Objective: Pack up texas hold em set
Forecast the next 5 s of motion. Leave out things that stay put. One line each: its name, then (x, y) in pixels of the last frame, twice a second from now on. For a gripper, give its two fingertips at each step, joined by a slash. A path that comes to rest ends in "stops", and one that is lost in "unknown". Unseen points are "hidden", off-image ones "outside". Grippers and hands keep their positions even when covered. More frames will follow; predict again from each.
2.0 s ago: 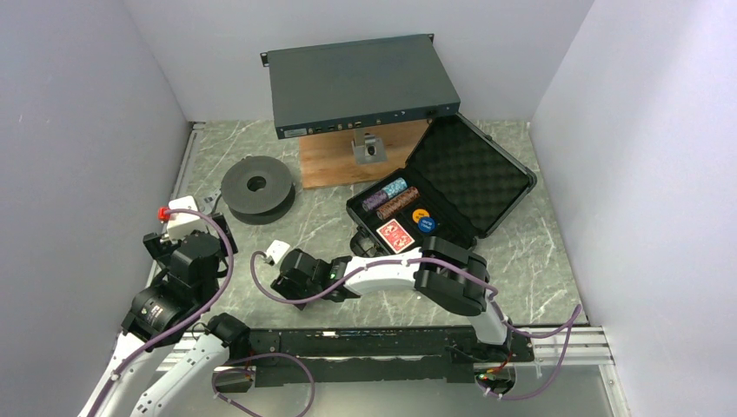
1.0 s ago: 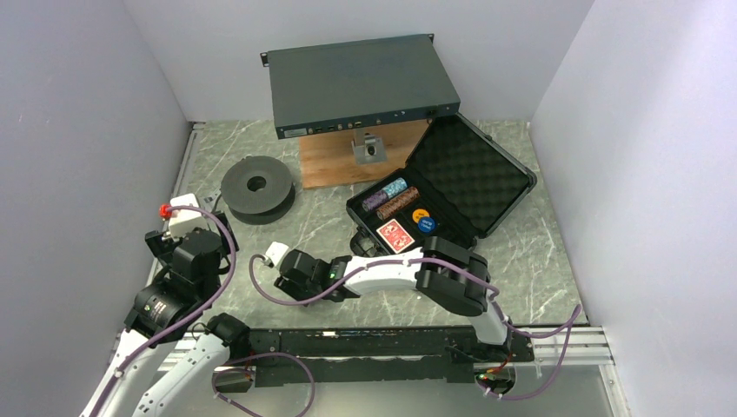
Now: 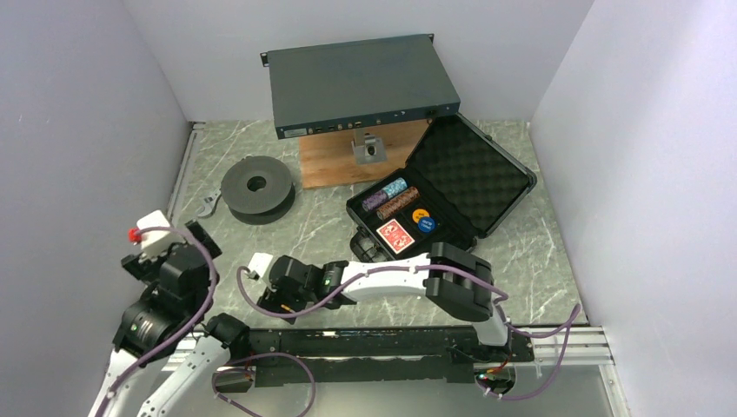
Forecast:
robot's left gripper: (155, 256)/(195, 233) (131, 273)/(165, 242) (132, 273)/(165, 242) (132, 273)/(165, 241) (132, 272)/(166, 241) (131, 272)/(166, 241) (132, 272)/(167, 241) (133, 270)/(167, 240) (135, 268)/(170, 239) (137, 266)/(173, 237) (139, 263)/(176, 235)
robot's right gripper: (278, 312)/(290, 287) (278, 314)/(289, 290) (280, 310)/(288, 293) (284, 302)/(292, 287) (294, 296)/(301, 281) (298, 288)/(306, 273) (304, 270)/(314, 256) (326, 241)/(338, 228) (356, 221)/(370, 210) (390, 211)/(405, 203) (410, 207)/(426, 201)

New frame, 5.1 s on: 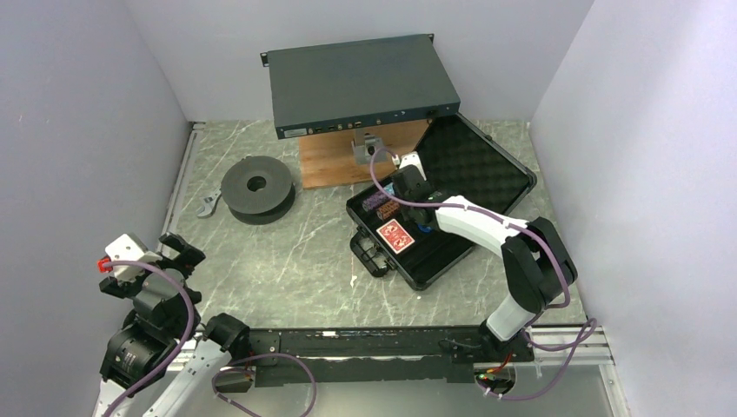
robot's left gripper: (139, 263)/(176, 235) (140, 263)/(177, 235) (143, 259)/(182, 233) (177, 235)/(220, 224) (182, 231)/(225, 221) (186, 229)/(229, 221) (190, 228)/(232, 221) (225, 222)/(264, 223) (291, 240)/(317, 245) (321, 252)/(344, 257) (332, 256)/(354, 261)
robot's right gripper: (413, 207)/(429, 202) (417, 208)/(434, 203) (408, 210)/(436, 202) (404, 183)/(438, 178) (406, 166)/(442, 159) (430, 156)/(469, 156) (482, 128)/(519, 140) (526, 108)/(558, 126) (527, 114)/(556, 133) (523, 133)/(550, 152) (523, 141)/(548, 158)

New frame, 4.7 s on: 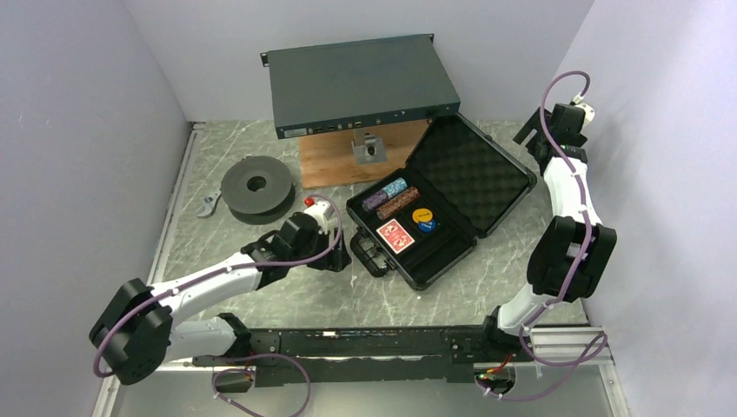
robot's left gripper: (328, 255)/(350, 260) (334, 256)/(356, 260) (339, 254)/(361, 258) (347, 251)/(368, 255) (370, 239)/(388, 243) (376, 237)/(393, 241) (378, 239)/(394, 243) stops
robot's right gripper: (523, 138)/(549, 156) (520, 148)/(540, 161) (506, 146)/(524, 156) (501, 141)/(520, 150) (494, 138)/(512, 148) (487, 137)/(503, 147) (507, 128)/(523, 139) (508, 148)/(512, 151) (502, 145)/(504, 146) (504, 149)/(505, 150) (481, 161)/(481, 161)

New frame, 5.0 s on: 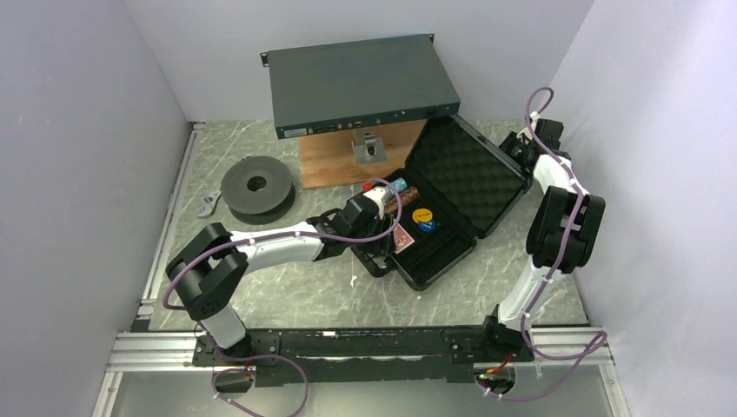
black poker case: (439, 202) (433, 203) (427, 206) (418, 214) (416, 218) (413, 224) stops
robot's left gripper: (380, 244)/(395, 248) (381, 243)/(396, 247) (388, 241)/(402, 244) (421, 209)/(431, 211) (410, 226)/(420, 228) (353, 250)/(366, 251) (322, 255)/(341, 256) (317, 257)/(338, 258) (319, 255)/(340, 257) (328, 256)/(348, 259) (334, 261)/(350, 263)
robot's right gripper: (480, 162)/(480, 162) (466, 163)/(466, 164) (455, 168)/(455, 169) (440, 176)/(441, 176) (429, 180)/(429, 180) (412, 196)/(412, 196) (399, 203)/(404, 204) (394, 219)/(399, 219) (391, 225)/(396, 224) stops

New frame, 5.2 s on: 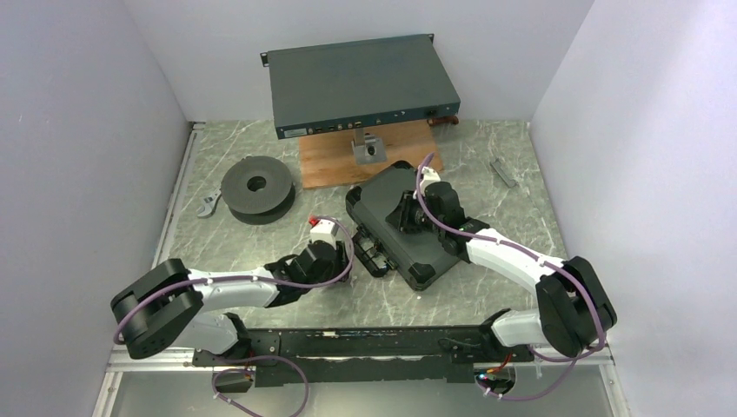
robot's left gripper: (338, 263)/(351, 264) (349, 263)/(354, 264) (353, 263)/(356, 263) (357, 259)/(360, 260) (358, 258)/(361, 259) (363, 254)/(365, 254) (371, 243)/(374, 244) (371, 246)/(374, 246) (372, 245)/(375, 245) (377, 237)/(380, 238) (376, 236)/(379, 237)

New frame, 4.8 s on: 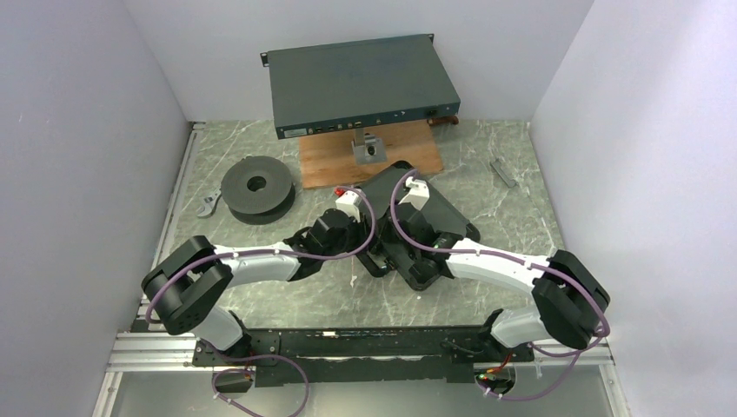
robot's left gripper: (377, 237)/(380, 238) (369, 237)/(374, 238) (367, 243)/(371, 244) (372, 250)/(373, 250) (373, 250)/(374, 250) (369, 240)/(374, 241) (340, 228)/(358, 233) (276, 220)/(309, 226) (223, 237)/(260, 242) (217, 239)/(254, 244) (216, 239)/(254, 244)
robot's right gripper: (380, 228)/(383, 229) (383, 232)/(389, 233) (386, 243)/(402, 243) (409, 254)/(426, 255) (410, 255)/(428, 255) (413, 253)/(437, 254) (411, 241)/(444, 240) (418, 227)/(454, 226) (424, 218)/(460, 216) (430, 215)/(464, 213) (433, 213)/(468, 211)

